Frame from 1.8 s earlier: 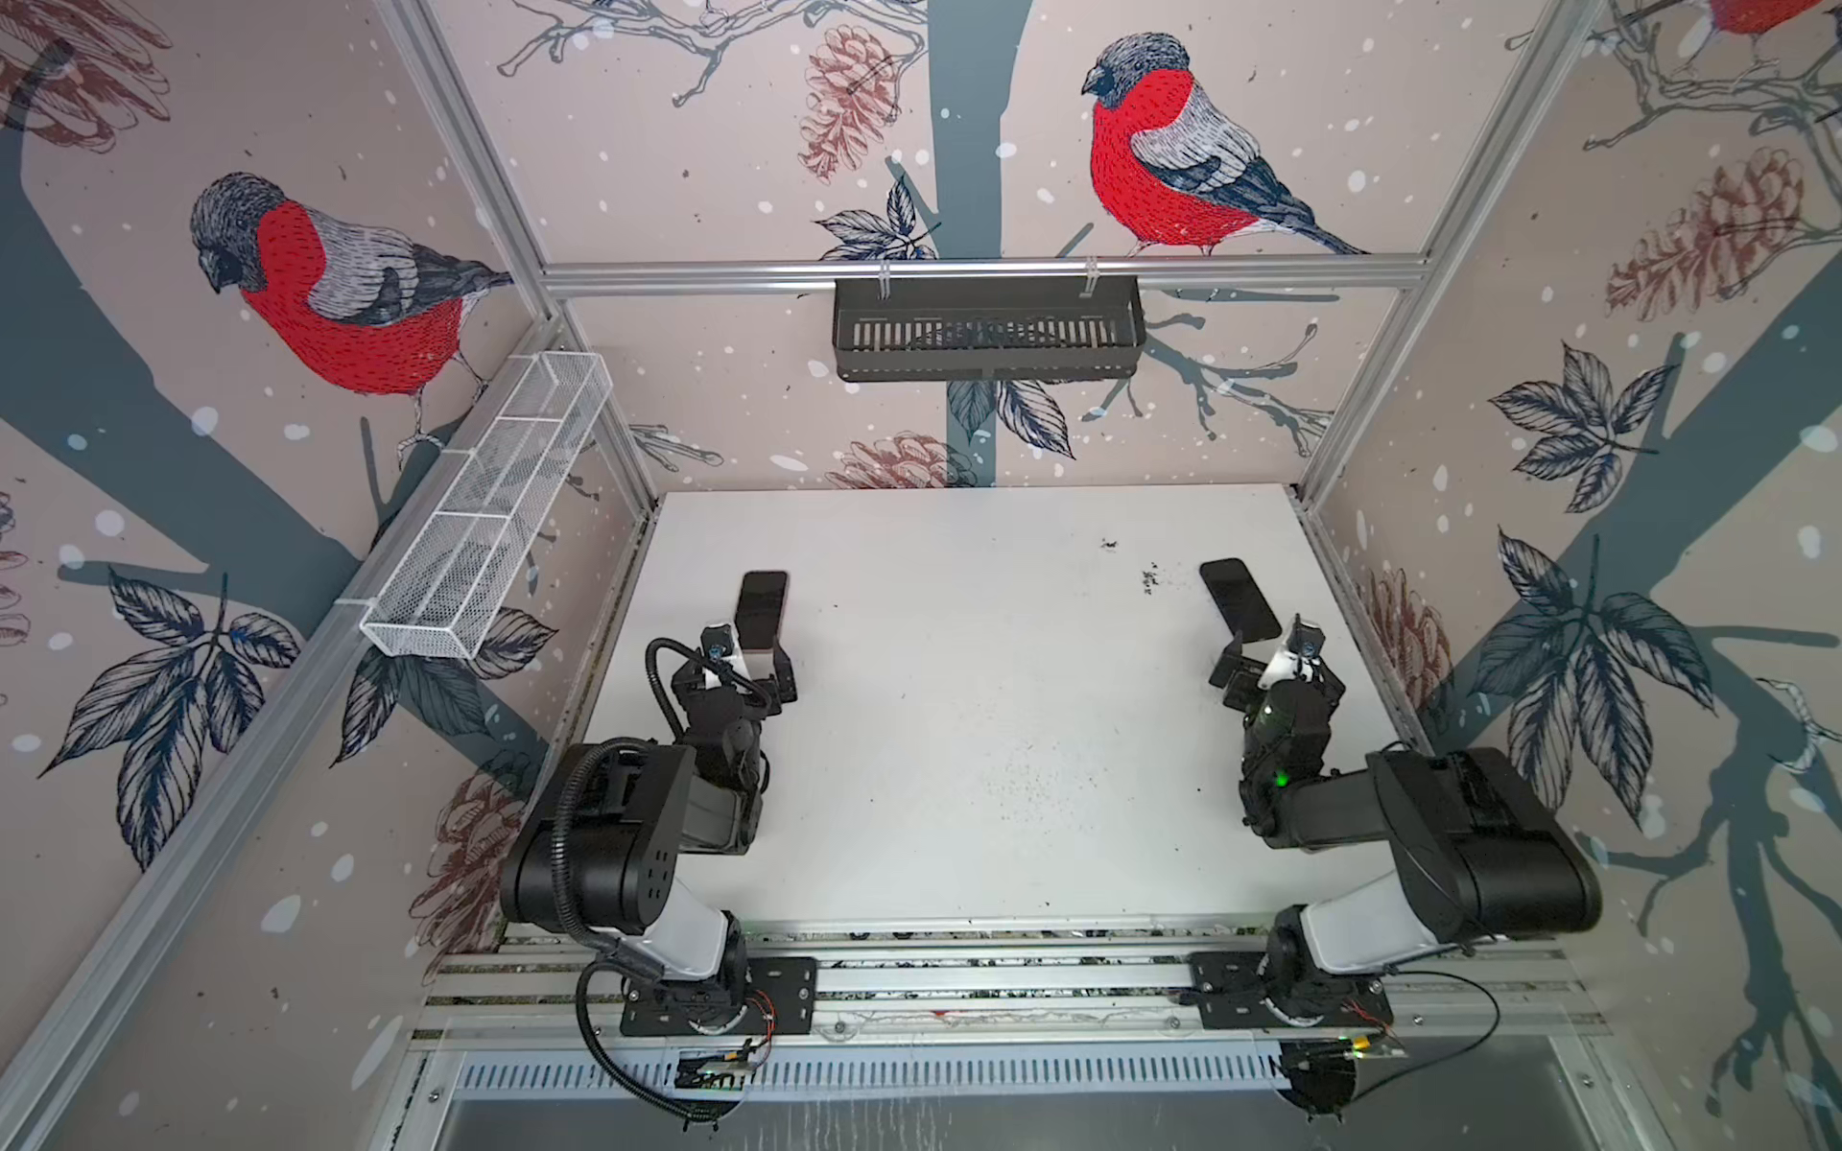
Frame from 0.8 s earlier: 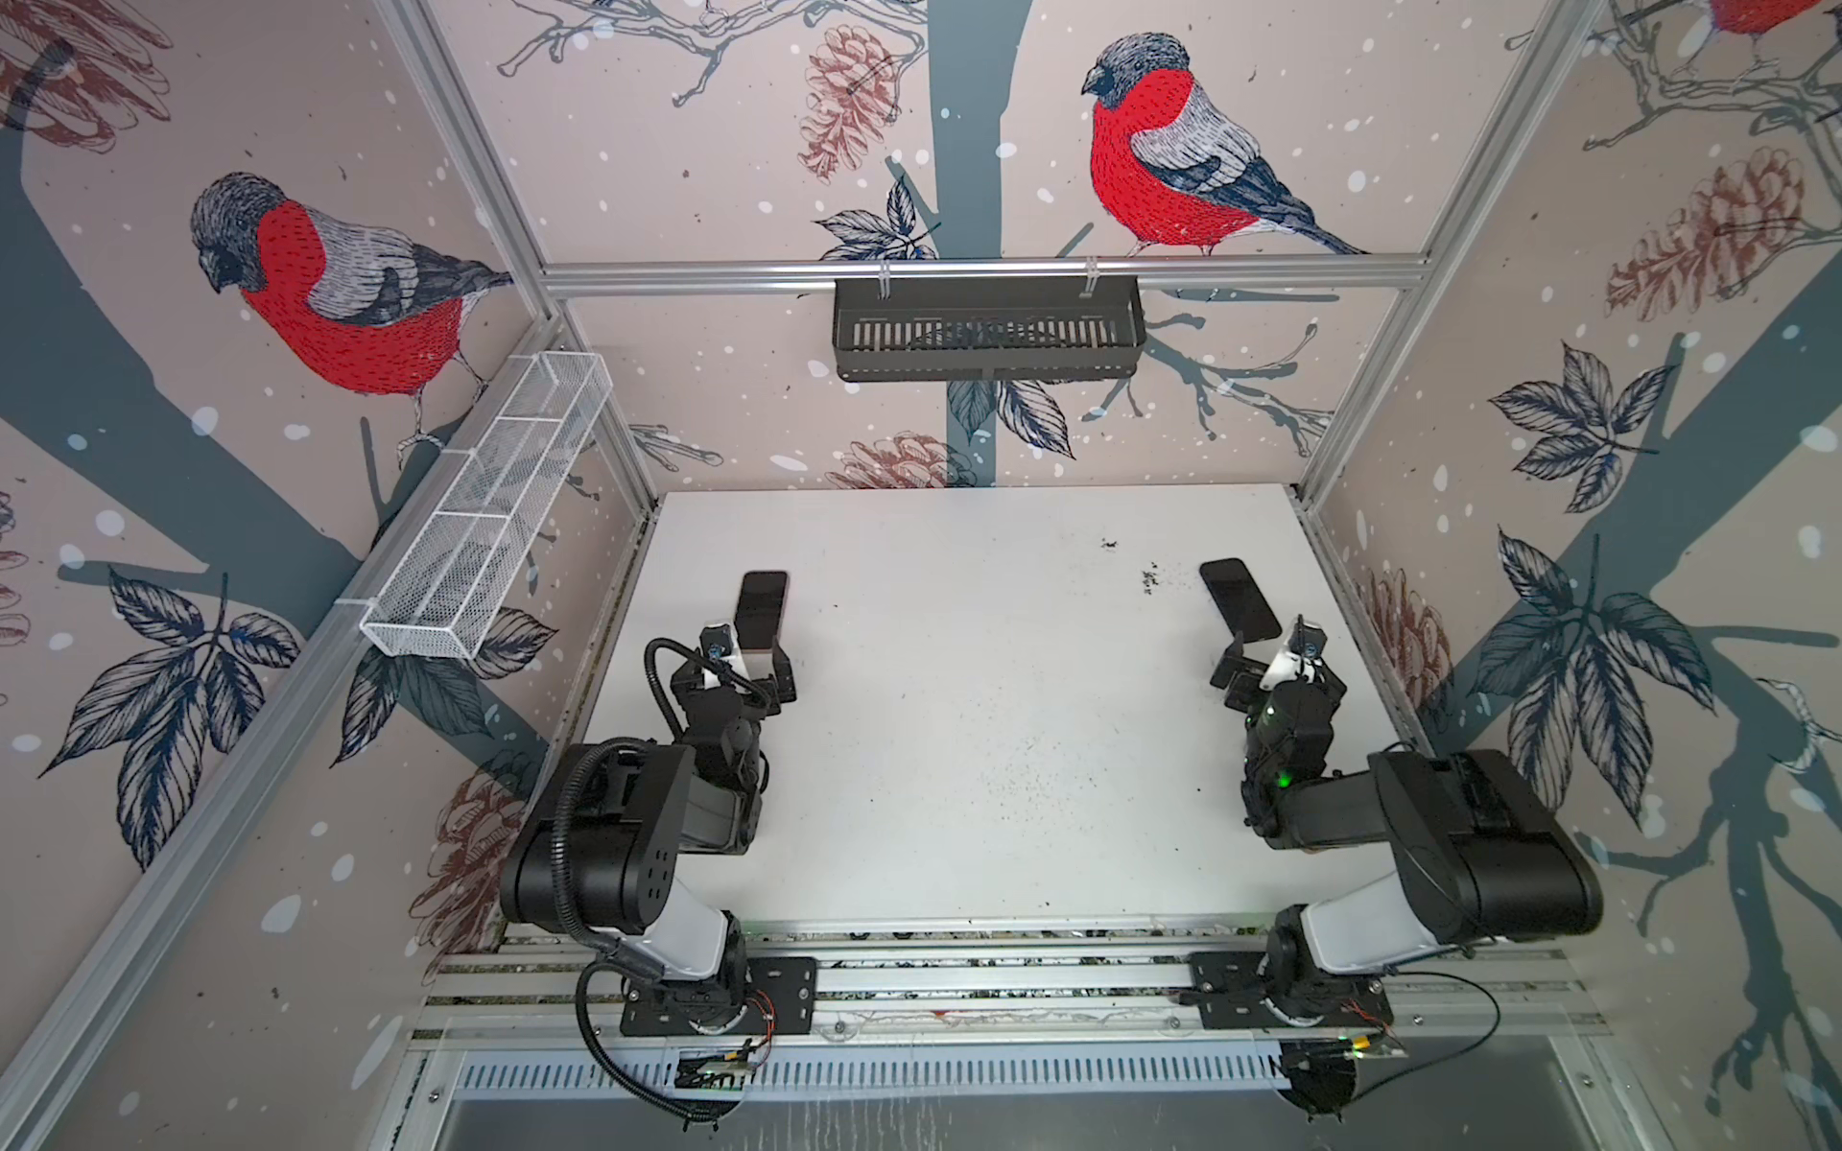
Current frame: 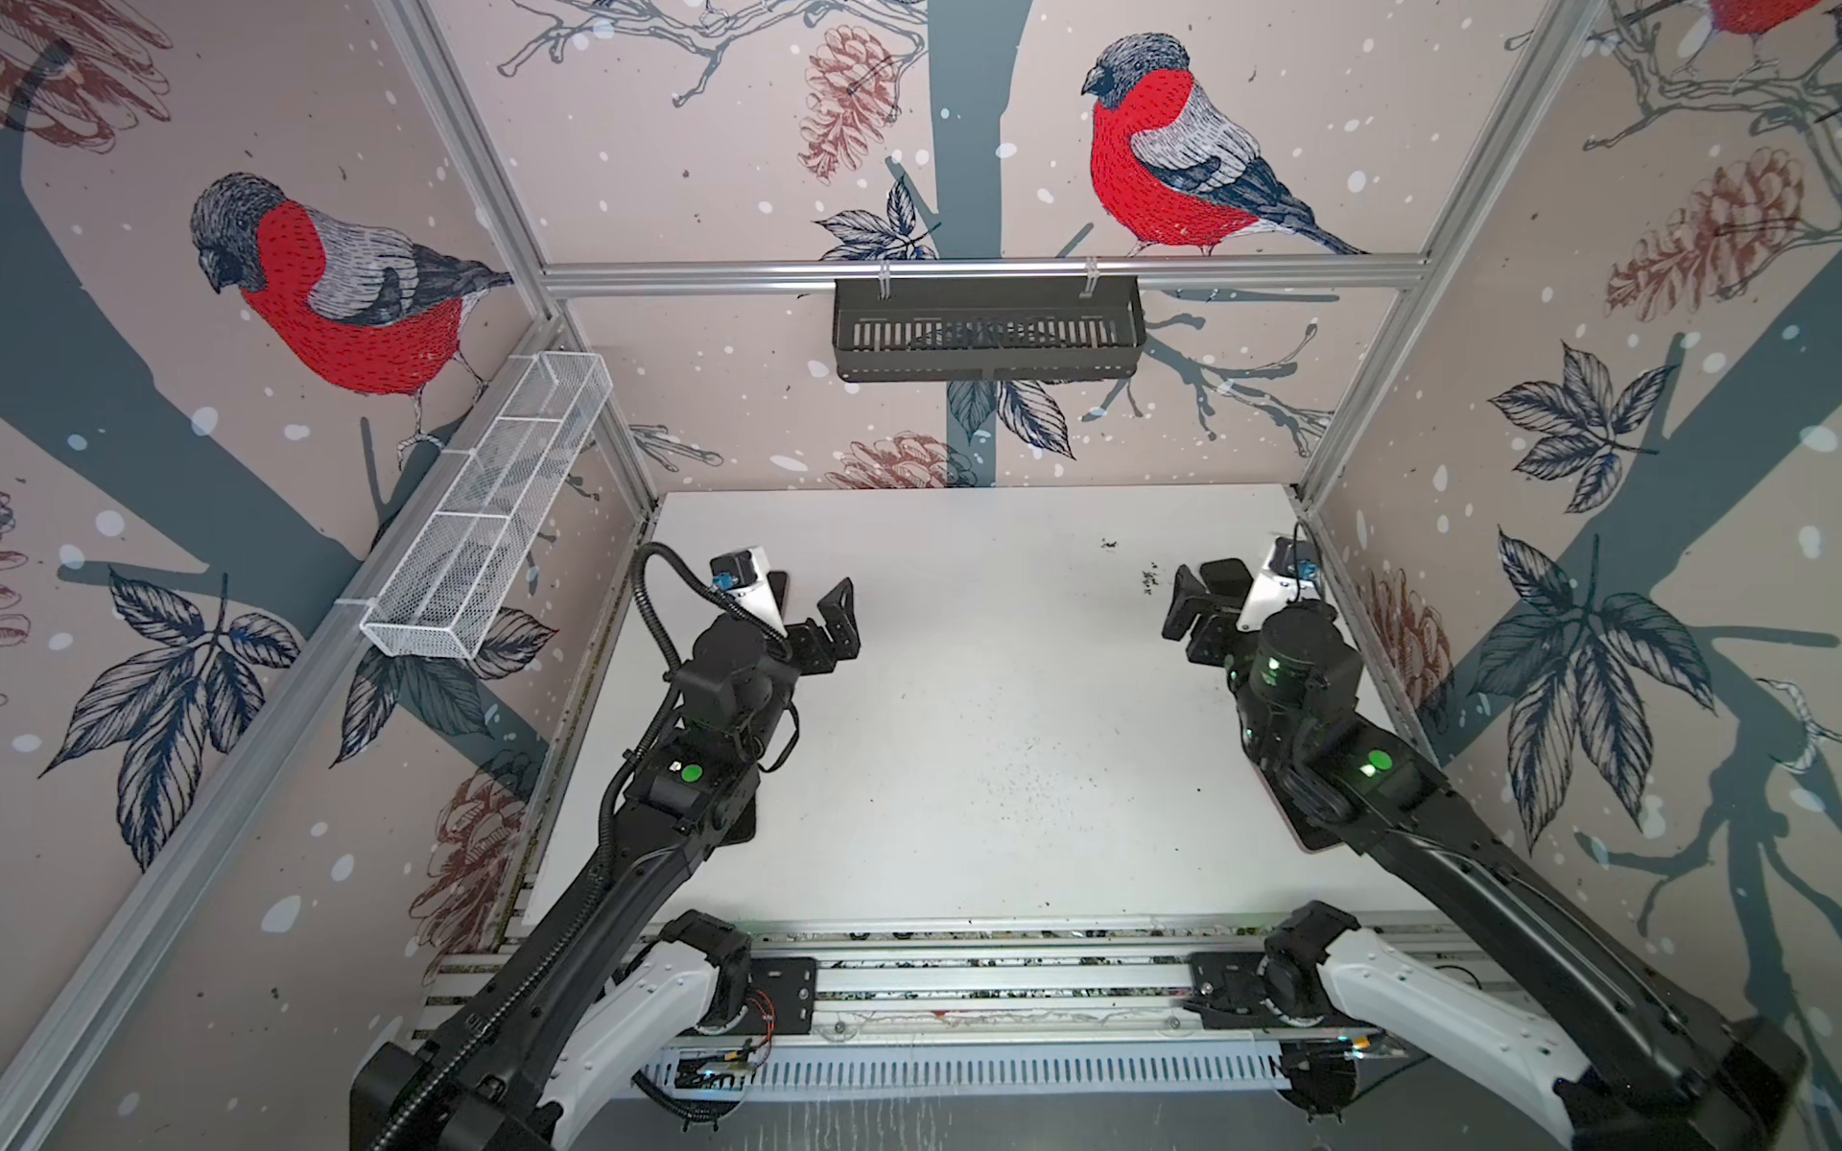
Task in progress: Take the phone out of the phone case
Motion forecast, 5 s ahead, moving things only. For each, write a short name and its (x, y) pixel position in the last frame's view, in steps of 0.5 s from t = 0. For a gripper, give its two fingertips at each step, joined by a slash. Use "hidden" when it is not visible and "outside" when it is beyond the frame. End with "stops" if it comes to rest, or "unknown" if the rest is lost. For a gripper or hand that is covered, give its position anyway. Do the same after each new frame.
black phone in pink case: (1295, 791) (1295, 791) (1295, 791) (1295, 791) (1295, 791) (1295, 791) (1295, 791) (1295, 791) (1292, 789) (1277, 780) (1261, 777)
robot's left gripper: (777, 594)/(850, 584) (812, 660)/(884, 652) (816, 679)/(887, 674) stops
robot's right gripper: (1183, 571)/(1268, 585) (1238, 641)/(1322, 673) (1300, 705)/(1362, 765) (1333, 750)/(1376, 822) (1317, 740)/(1360, 808) (1299, 740)/(1341, 806) (1256, 738)/(1301, 797) (1311, 736)/(1356, 803) (1308, 745)/(1349, 813) (1273, 741)/(1316, 803) (1233, 738)/(1285, 792)

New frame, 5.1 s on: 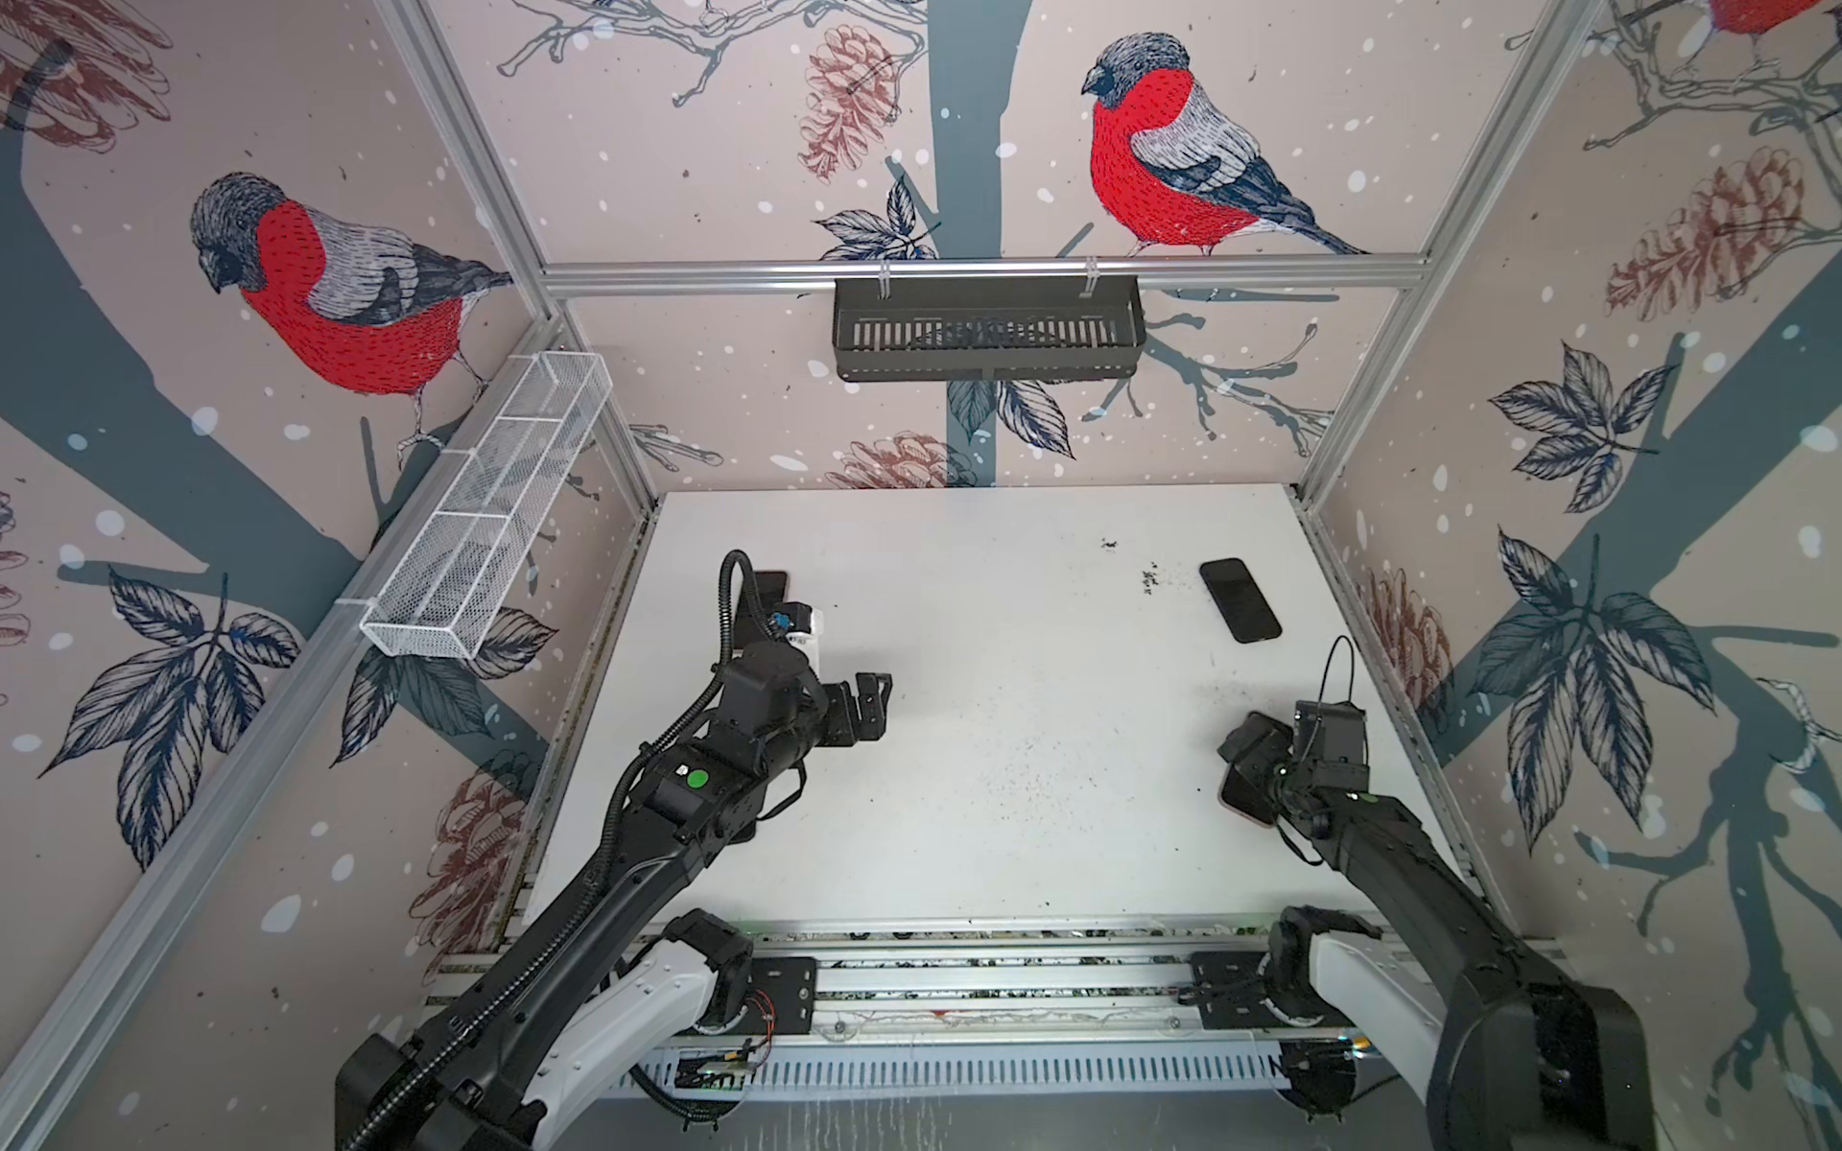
black phone in pink case: (1258, 777) (1249, 771) (1244, 766) (1239, 765) (1219, 761) (1186, 751) (1109, 734) (1048, 726) (1025, 730) stops
robot's left gripper: (817, 682)/(888, 680) (822, 684)/(891, 682) (825, 686)/(894, 685) (826, 687)/(895, 686) (832, 693)/(899, 690) (874, 718)/(935, 713) (929, 721)/(979, 714) (967, 722)/(1003, 720) (984, 730)/(1009, 730) (998, 728)/(1014, 730) (1008, 727)/(1015, 728)
robot's right gripper: (1229, 738)/(1284, 791) (1211, 743)/(1275, 786) (1211, 751)/(1271, 788) (1217, 756)/(1267, 787) (1191, 760)/(1242, 786) (1152, 756)/(1203, 774) (1086, 754)/(1137, 753) (1030, 757)/(1080, 737) (1008, 767)/(1057, 739) stops

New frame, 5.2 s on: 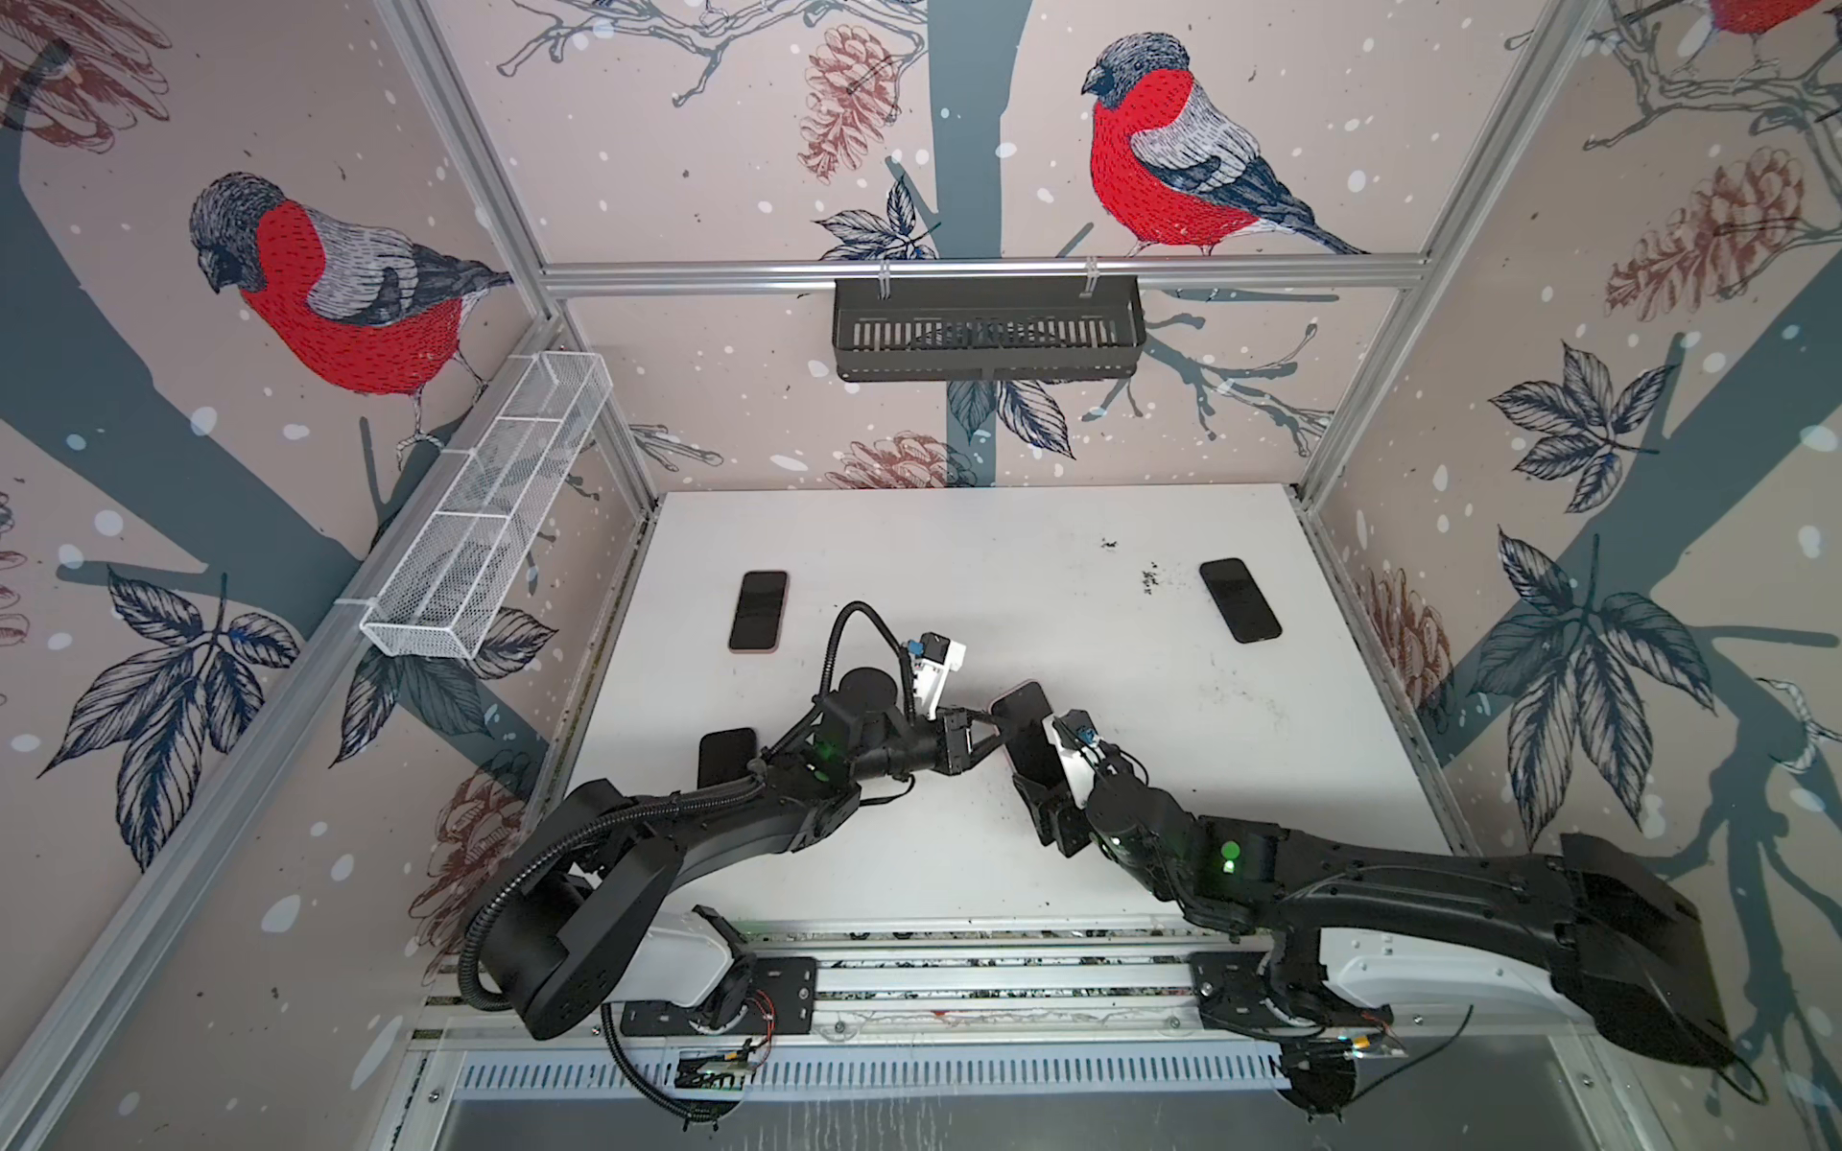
black phone in pink case: (1033, 734) (1030, 731) (990, 696) (974, 683) (959, 670) (951, 666) (947, 669) stops
robot's left gripper: (1012, 728)/(1016, 729) (1010, 726)/(1013, 727) (964, 682)/(969, 683) (934, 654)/(936, 652) (912, 654)/(911, 651) (910, 673)/(908, 670) (909, 678)/(907, 675) stops
robot's right gripper: (1016, 780)/(1064, 749) (1015, 778)/(1064, 746) (1019, 759)/(1082, 719) (1062, 741)/(1108, 719) (1059, 741)/(1063, 730) (1042, 730)/(1038, 721) (1010, 730)/(1005, 724) (995, 729)/(991, 726) (991, 727)/(989, 725) (990, 727)/(989, 727) (995, 742)/(995, 740)

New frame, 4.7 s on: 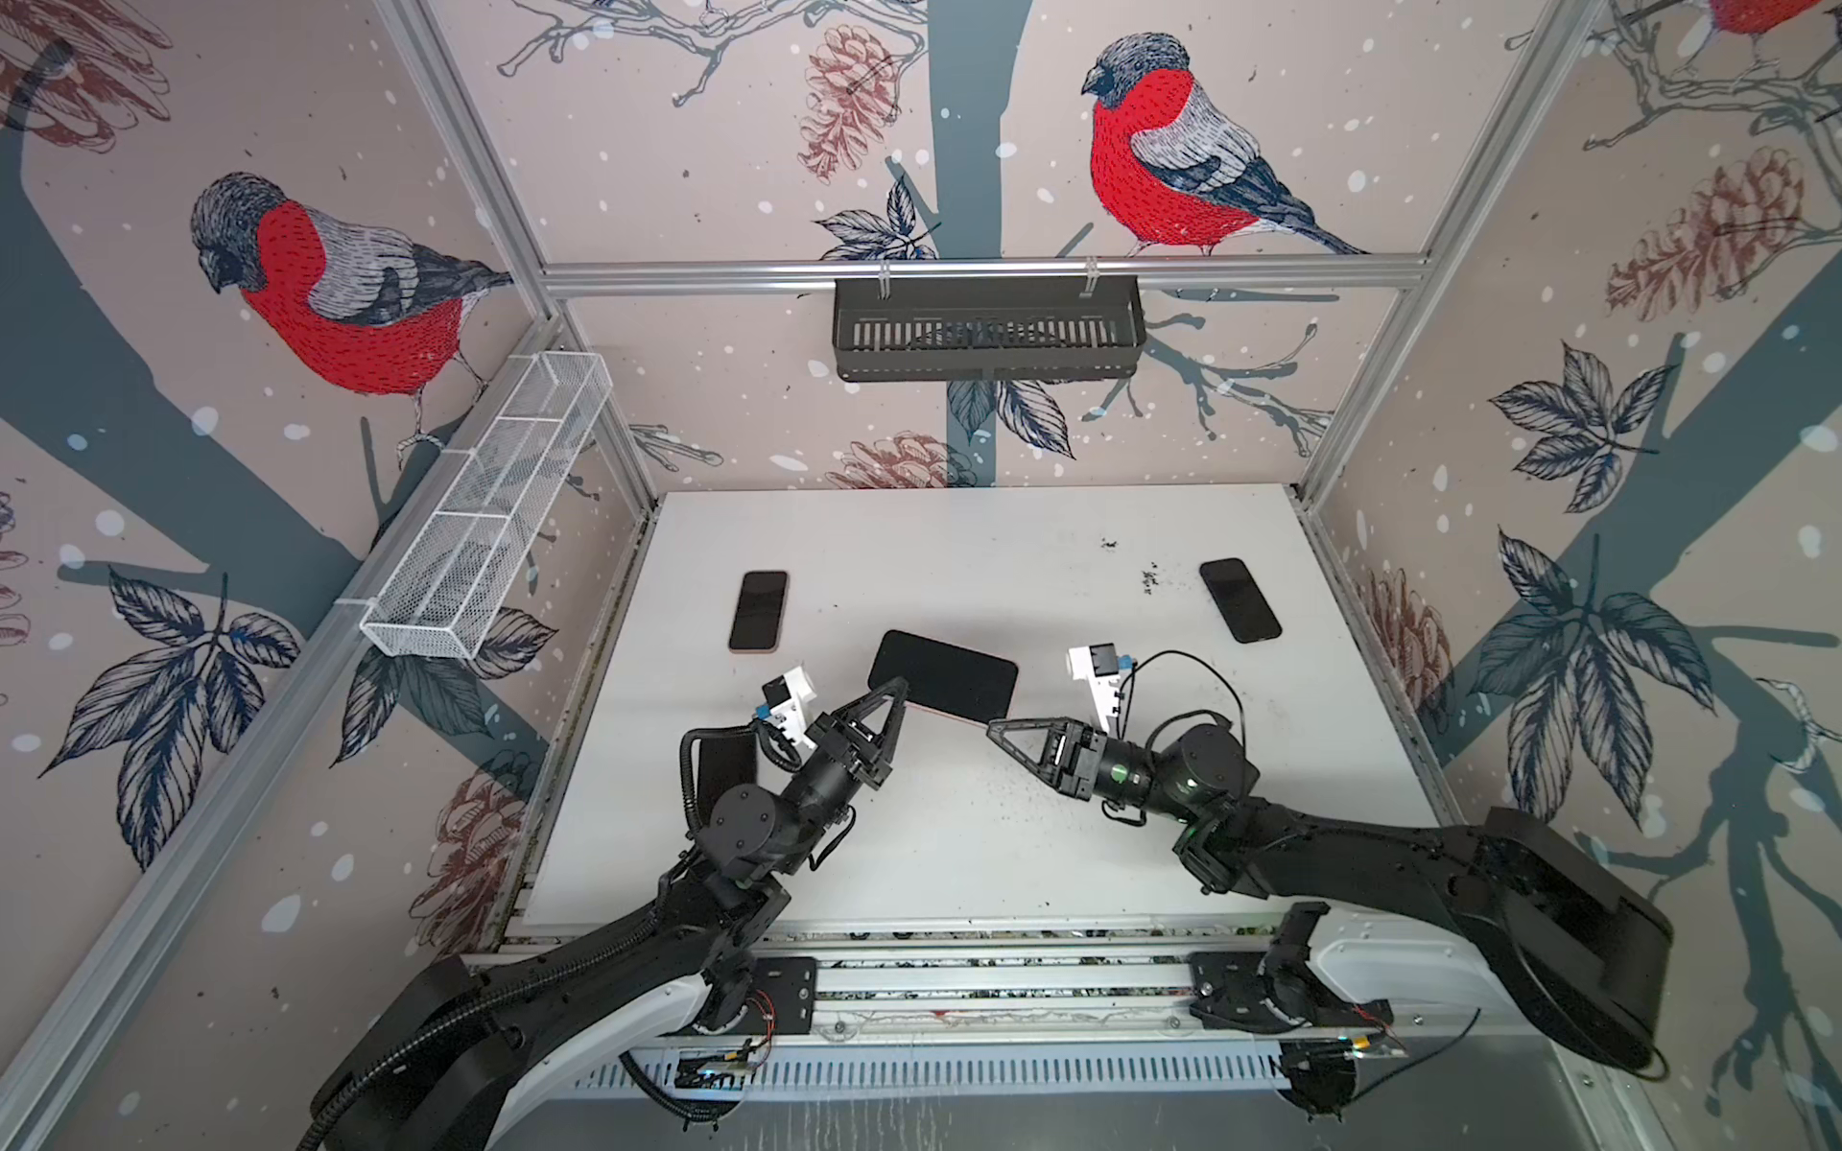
robot's right gripper: (991, 729)/(990, 728) (995, 746)/(995, 743) (982, 744)/(982, 738) (983, 747)/(984, 742) (1019, 750)/(1035, 721) (1054, 713)/(1067, 696) (1048, 699)/(1049, 697) (1035, 696)/(1035, 697) (1030, 696)/(1028, 696) (1031, 698)/(1030, 699) (1045, 674)/(1042, 675)

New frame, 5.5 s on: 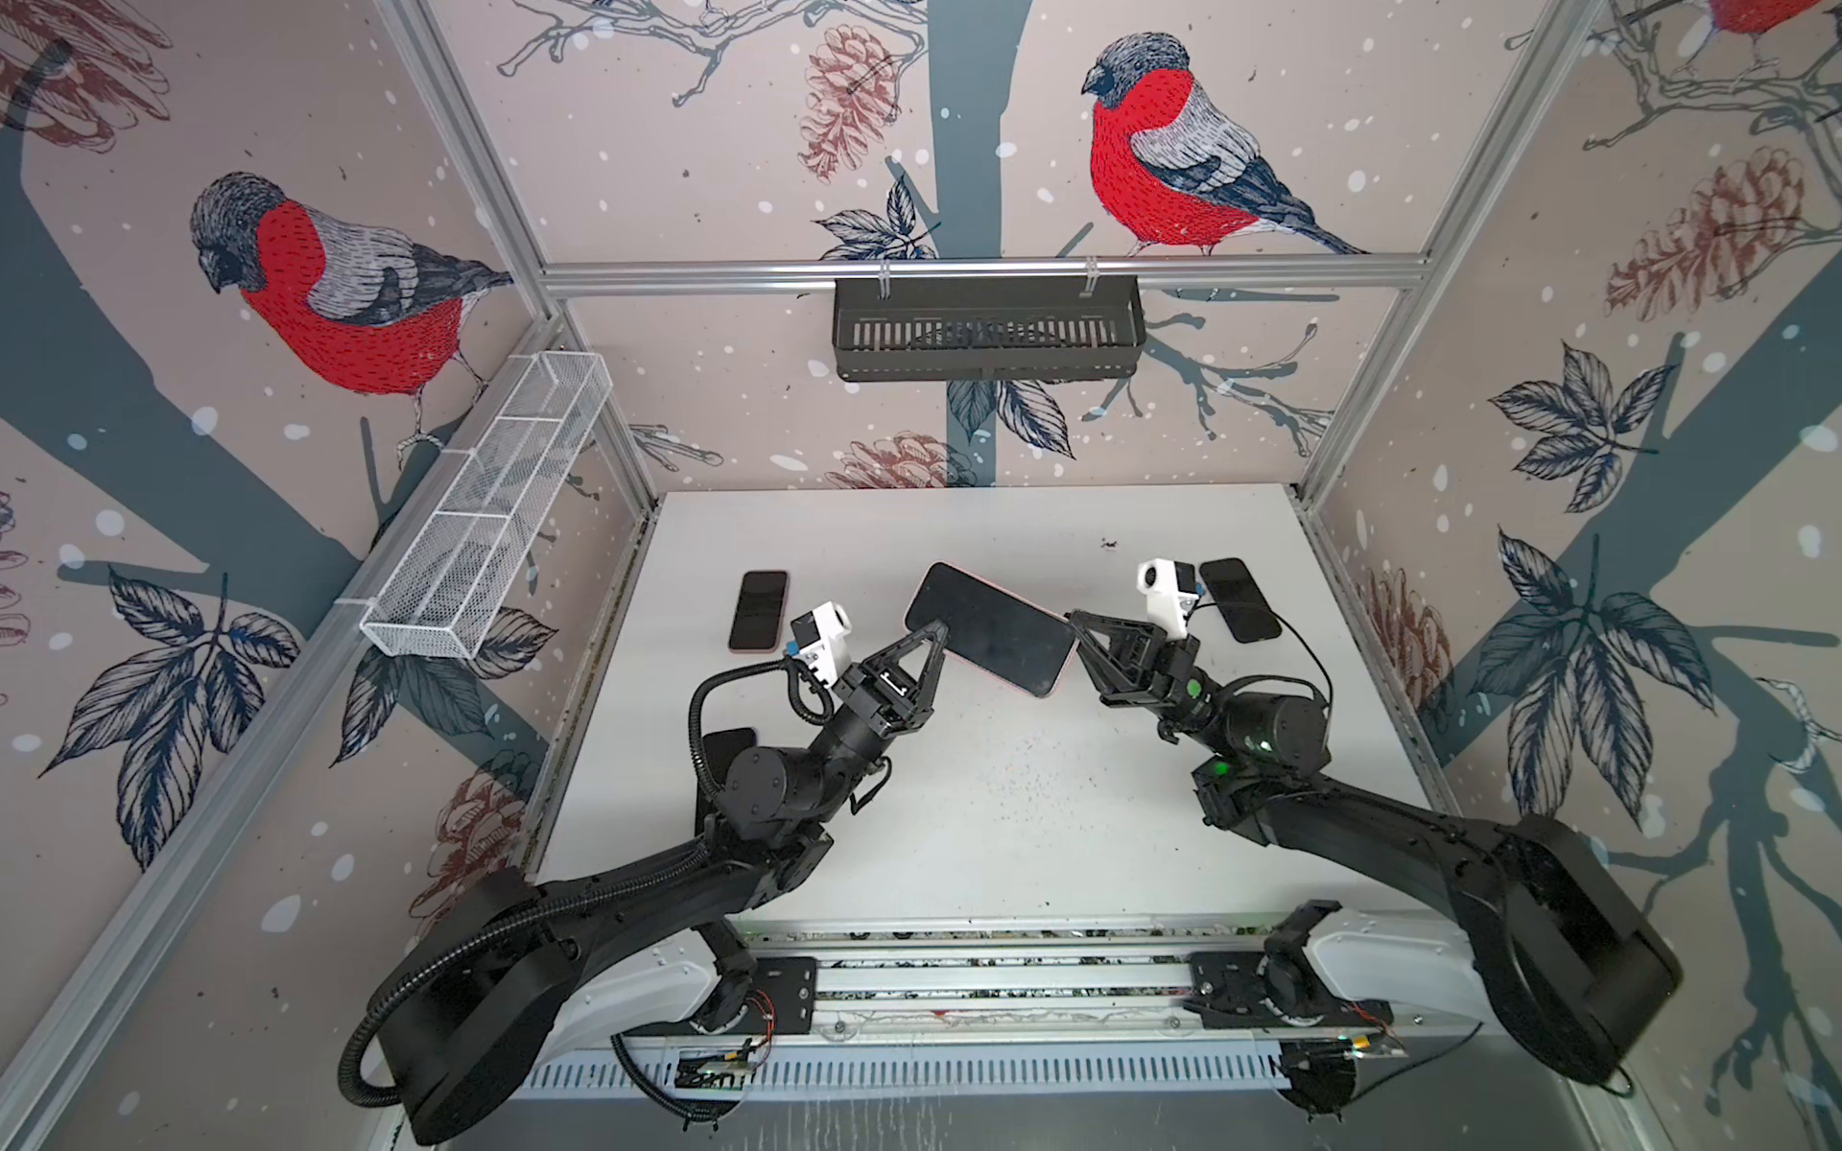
black phone in pink case: (990, 627) (1001, 597) (1013, 580) (1024, 569) (1039, 561) (1065, 579) (1024, 583) (998, 624) (1006, 660) stops
robot's left gripper: (949, 627)/(946, 626) (960, 590)/(957, 589) (975, 588)/(972, 587) (985, 579)/(982, 578) (992, 559)/(989, 559) (1014, 578)/(1010, 578) (969, 580)/(965, 580) (955, 625)/(955, 622) (967, 660)/(967, 657) stops
robot's right gripper: (1071, 620)/(1065, 622) (1075, 573)/(1068, 576) (1093, 562)/(1079, 568) (1103, 545)/(1092, 549) (1116, 513)/(1102, 518) (1120, 505)/(1100, 513) (1212, 538)/(1149, 552) (1169, 646)/(1144, 654) (1124, 727)/(1090, 733) (1102, 727)/(1080, 733) (1086, 721)/(1069, 728)

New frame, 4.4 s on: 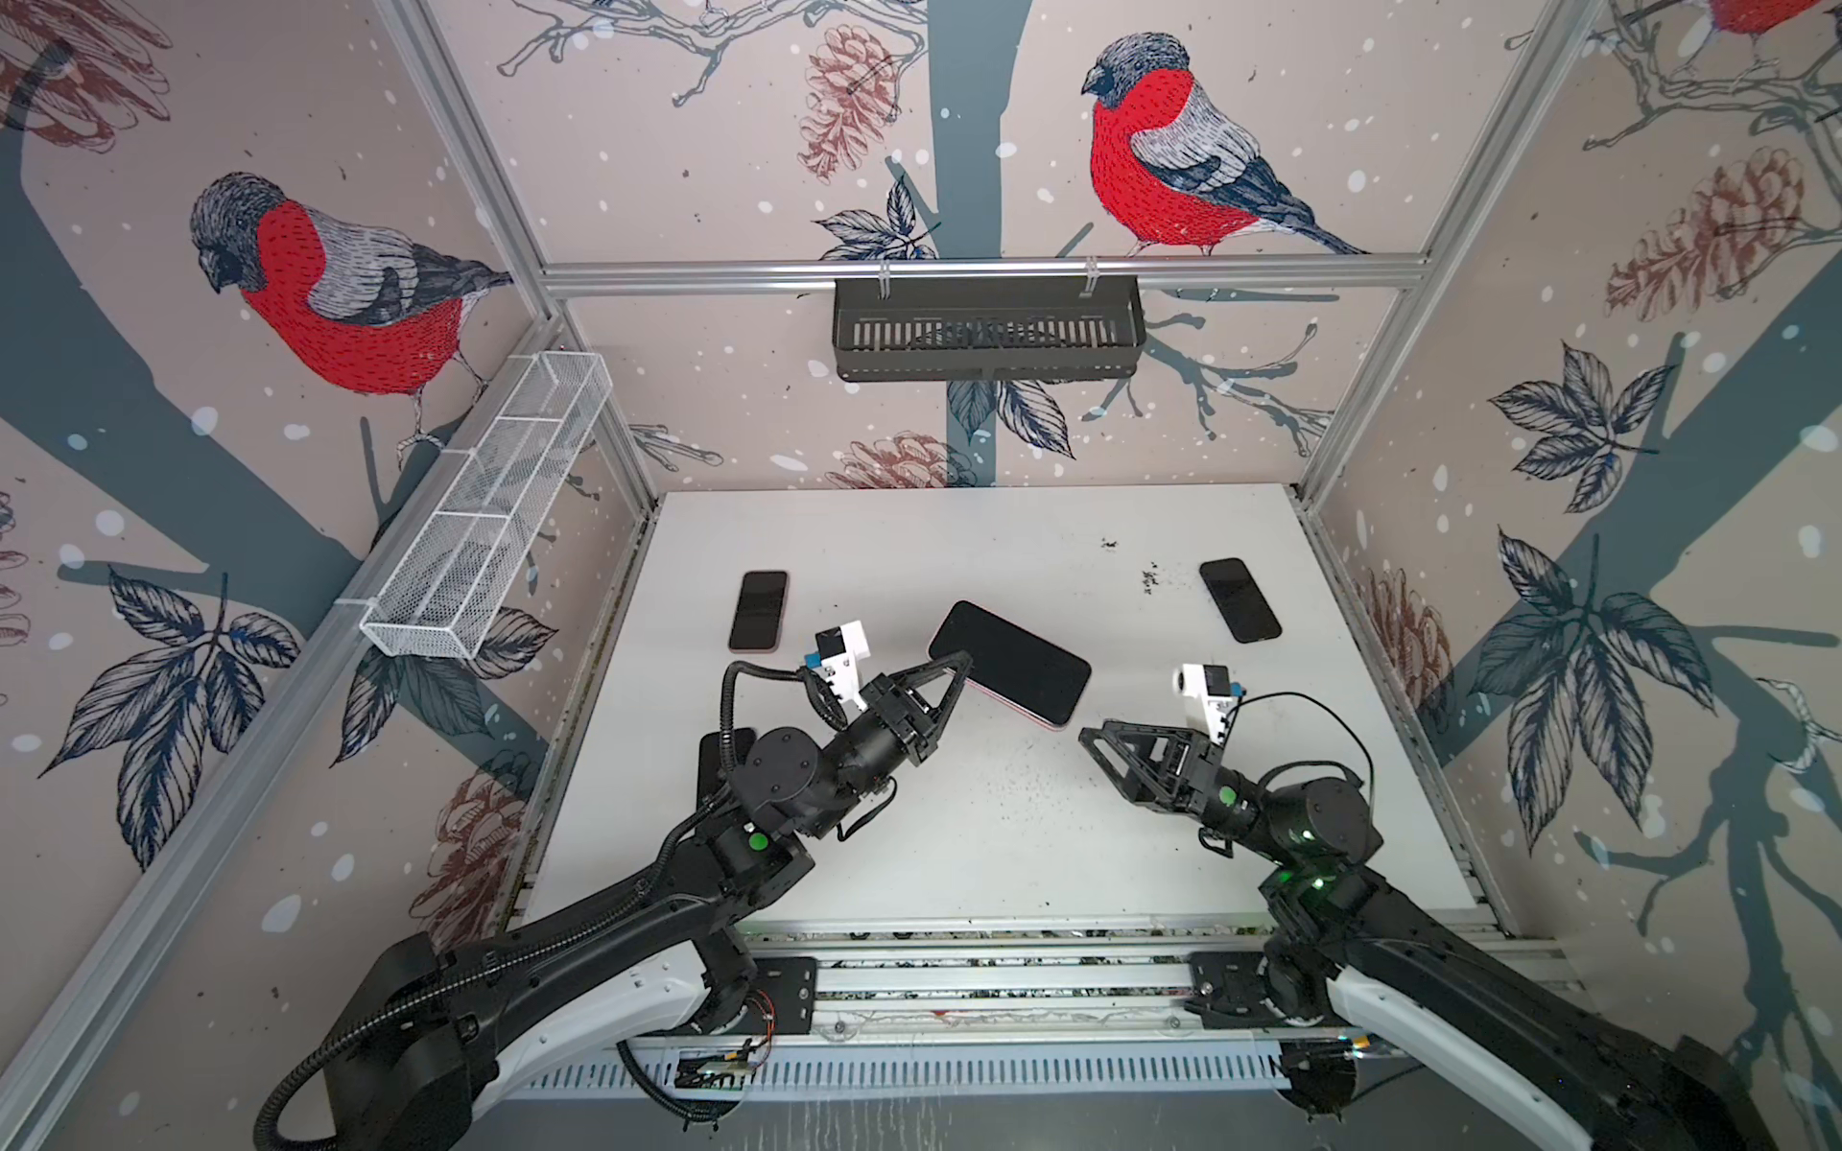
black phone in pink case: (1010, 665) (1011, 666) (1012, 667) (1012, 667) (1017, 672) (1025, 683) (1026, 693) (1025, 702) (1027, 711) (1027, 719) (1029, 726)
robot's left gripper: (968, 659)/(968, 656) (970, 662)/(970, 659) (972, 667)/(972, 664) (971, 665)/(971, 661) (978, 670)/(978, 667) (984, 677)/(984, 674) (988, 684)/(988, 681) (985, 696)/(990, 684) (958, 711)/(978, 681) (955, 698)/(998, 686) (1004, 727)/(1077, 759)
robot's right gripper: (1104, 727)/(1082, 733) (1089, 723)/(1072, 730) (1083, 719)/(1066, 727) (1077, 714)/(1062, 721) (1072, 701)/(1058, 709) (1080, 694)/(1068, 702) (1079, 700)/(1074, 703) (1077, 709)/(1075, 711) (1077, 713)/(1075, 715) stops

